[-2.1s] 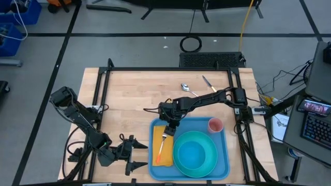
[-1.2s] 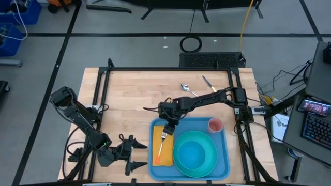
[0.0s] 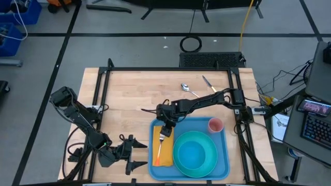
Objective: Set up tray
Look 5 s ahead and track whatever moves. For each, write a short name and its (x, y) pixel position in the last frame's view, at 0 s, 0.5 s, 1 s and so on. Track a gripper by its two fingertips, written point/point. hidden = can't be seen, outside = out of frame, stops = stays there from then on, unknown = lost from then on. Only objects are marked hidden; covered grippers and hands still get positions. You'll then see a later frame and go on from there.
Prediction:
robot's right gripper: (164, 134)/(165, 130) (163, 136)/(164, 133) (158, 137)/(159, 133) (159, 136)/(160, 132) (171, 112)/(173, 108) (182, 96)/(185, 93) (191, 95)/(193, 92) (193, 92)/(196, 89) (197, 97)/(199, 93) stops

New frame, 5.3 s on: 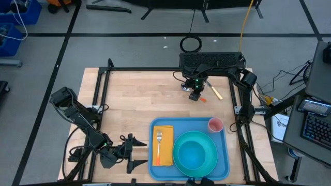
spoon with orange handle: (193, 93) (193, 93) (193, 93) (193, 93) (194, 92) (194, 89) (190, 99) (176, 116) (164, 133) (163, 140) (163, 145)
robot's left gripper: (147, 145)/(148, 161) (147, 145)/(148, 160) (147, 145)/(148, 160) (147, 145)/(148, 160) (147, 145)/(148, 160) (146, 144)/(148, 159) (146, 144)/(148, 159) (143, 145)/(143, 162) (136, 151)/(136, 167) (131, 154)/(130, 170) (129, 155)/(128, 172)
robot's right gripper: (196, 97)/(198, 93) (195, 96)/(197, 92) (192, 94)/(194, 90) (190, 93)/(192, 89) (191, 91)/(191, 91) (192, 86)/(192, 86) (188, 97)/(188, 97) (174, 113)/(174, 113) (162, 130)/(162, 130) (162, 137)/(162, 137) (163, 144)/(163, 144)

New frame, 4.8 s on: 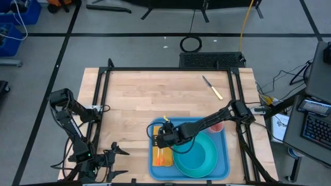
spoon with orange handle: (162, 144) (165, 145) (158, 144) (155, 148) (156, 152) (159, 153) (162, 153) (165, 148) stops
robot's right gripper: (162, 142)/(162, 142) (165, 142)/(165, 142) (156, 140)/(156, 140) (150, 146)/(150, 146) (155, 148)/(155, 148) (160, 149)/(160, 149) (162, 149)/(162, 149) (165, 144)/(165, 144) (164, 144)/(164, 144) stops

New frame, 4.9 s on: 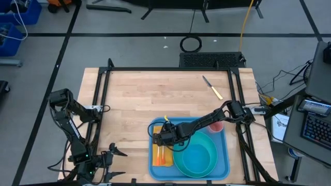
robot's left gripper: (128, 156)/(126, 173) (128, 156)/(126, 173) (127, 157)/(125, 173) (127, 157)/(124, 174) (130, 154)/(129, 170) (142, 154)/(140, 170) (141, 160)/(137, 177) (146, 146)/(145, 163) (145, 130)/(146, 146) (144, 126)/(144, 141) (144, 126)/(144, 141)
robot's right gripper: (163, 143)/(163, 143) (163, 143)/(164, 143) (161, 143)/(163, 143) (161, 143)/(162, 143) (154, 130)/(156, 129) (159, 112)/(160, 110) (181, 88)/(183, 87) (197, 81)/(198, 80) (209, 82)/(212, 79) (213, 87)/(217, 84) (214, 91)/(218, 88)

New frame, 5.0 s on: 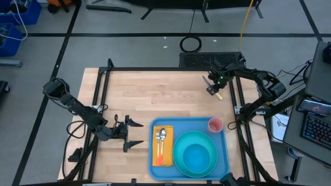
knife with cream handle: (213, 88) (213, 88) (212, 88) (212, 86) (211, 82) (208, 79) (199, 84) (191, 89) (176, 107) (172, 119) (171, 130)
robot's left gripper: (144, 126)/(144, 141) (144, 126)/(144, 141) (144, 127)/(144, 142) (144, 128)/(143, 143) (144, 128)/(143, 143) (144, 128)/(143, 142) (144, 128)/(143, 142) (144, 133)/(142, 147) stops
robot's right gripper: (214, 91)/(218, 88) (214, 92)/(218, 90) (214, 93)/(218, 90) (214, 91)/(215, 91) (212, 86)/(213, 85) (210, 84)/(211, 83) (199, 90)/(200, 90) (191, 96)/(192, 96) (176, 113)/(177, 114) (170, 124)/(172, 124) (170, 136)/(171, 136)

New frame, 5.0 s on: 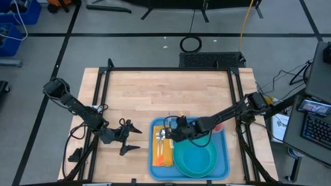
knife with cream handle: (171, 130) (168, 135) (169, 137) (171, 141) (173, 140) (168, 142) stops
blue bowl: (196, 158) (197, 159) (199, 164) (202, 166) stops
robot's right gripper: (170, 136)/(171, 136) (167, 141)/(169, 142) (169, 144)/(170, 144) (171, 146)/(172, 146) (173, 143)/(175, 143) (171, 144)/(173, 144) (169, 145)/(170, 145) (169, 148)/(170, 148) (168, 149)/(170, 149) (164, 149)/(170, 149) (162, 150)/(168, 149)

